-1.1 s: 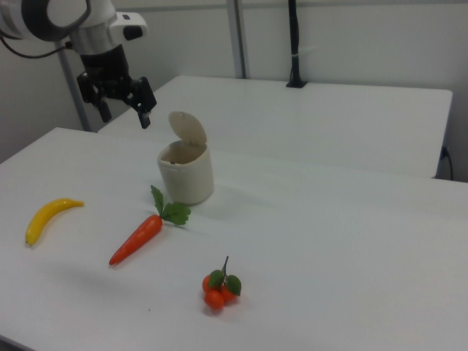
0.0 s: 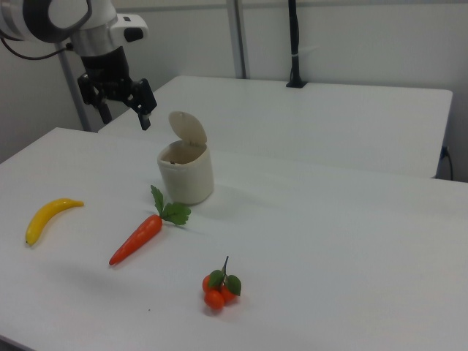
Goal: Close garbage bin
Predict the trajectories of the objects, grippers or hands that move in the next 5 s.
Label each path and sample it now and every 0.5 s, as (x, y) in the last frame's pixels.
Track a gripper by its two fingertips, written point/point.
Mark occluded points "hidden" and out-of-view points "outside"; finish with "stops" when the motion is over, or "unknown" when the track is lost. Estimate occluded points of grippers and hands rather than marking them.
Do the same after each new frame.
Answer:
cream garbage bin lid: (188, 129) (188, 129) (188, 129) (188, 129) (188, 129) (188, 129) (188, 129) (187, 130) (186, 132) (184, 138) (183, 147)
gripper: (146, 127)/(111, 122) (137, 132)/(125, 130) (133, 126)/(133, 126) (148, 113)/(148, 113) (168, 105)/(168, 105) (178, 108)/(178, 108) (193, 97)/(193, 97) (196, 107)/(195, 107) (192, 114)/(191, 114) (184, 130)/(183, 130) (176, 145)/(176, 144)

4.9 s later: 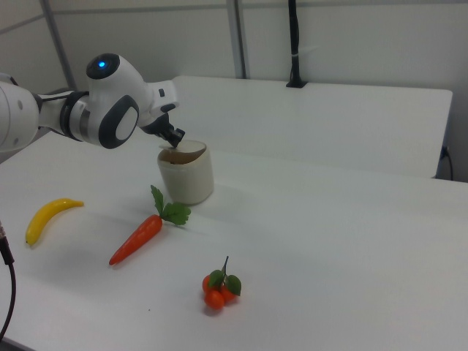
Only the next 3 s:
gripper: (177, 143)/(177, 143) (173, 155)/(173, 155) (173, 156)/(173, 156) (172, 147)/(171, 147) (151, 141)/(142, 138) (126, 137)/(96, 126) (116, 134)/(85, 123)

